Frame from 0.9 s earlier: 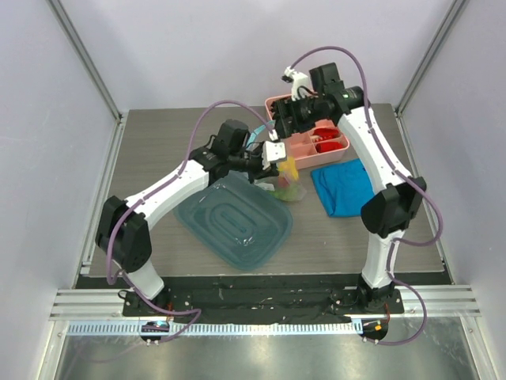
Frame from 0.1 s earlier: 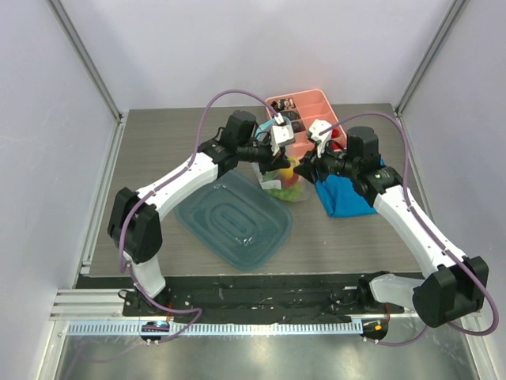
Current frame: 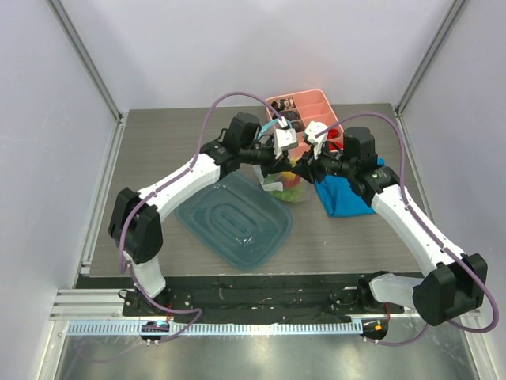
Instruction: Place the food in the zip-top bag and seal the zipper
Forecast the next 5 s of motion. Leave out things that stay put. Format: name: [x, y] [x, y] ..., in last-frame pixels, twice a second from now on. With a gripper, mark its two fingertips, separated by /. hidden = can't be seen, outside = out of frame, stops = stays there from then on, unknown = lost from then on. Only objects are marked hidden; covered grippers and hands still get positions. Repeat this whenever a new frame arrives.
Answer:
robot's left gripper: [292, 169]/[292, 169] [291, 165]/[292, 175] [291, 170]/[291, 170] [291, 166]/[292, 176] [294, 159]/[292, 179] [306, 163]/[302, 176] [304, 174]/[303, 176] [293, 168]/[293, 169] [273, 157]/[273, 158] [246, 138]/[246, 139] [234, 125]/[234, 143]
robot's right gripper: [292, 169]/[296, 163] [295, 167]/[296, 167] [296, 175]/[298, 170] [298, 173]/[298, 173] [300, 175]/[300, 175] [301, 176]/[301, 176] [302, 177]/[302, 177] [304, 176]/[304, 176] [314, 173]/[314, 173] stops

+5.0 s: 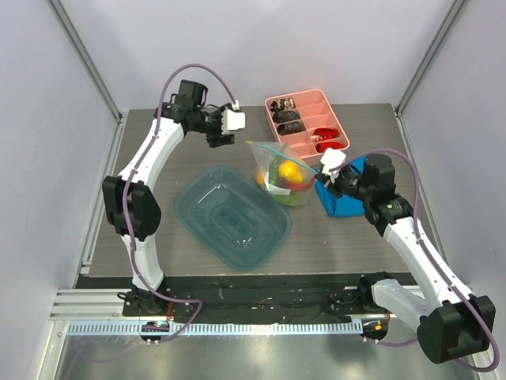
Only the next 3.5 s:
clear zip-top bag with toy food: [282, 173] [286, 179] [283, 179] [263, 157] [235, 113] [234, 108] [215, 125] [202, 131]
robot's left gripper: [236, 126]/[236, 143] [271, 142]/[267, 164] [276, 168]/[276, 171] [251, 133]/[251, 133] [228, 91]/[228, 91] [238, 92]/[238, 92] [193, 131]/[194, 131] [172, 139]/[182, 131]
robot's right gripper: [316, 175]/[316, 175] [313, 174]/[313, 174] [310, 171]/[310, 171] [303, 170]/[322, 147] [307, 163]/[329, 142] [309, 165]/[332, 146] [308, 160]/[330, 141] [305, 161]/[327, 142]

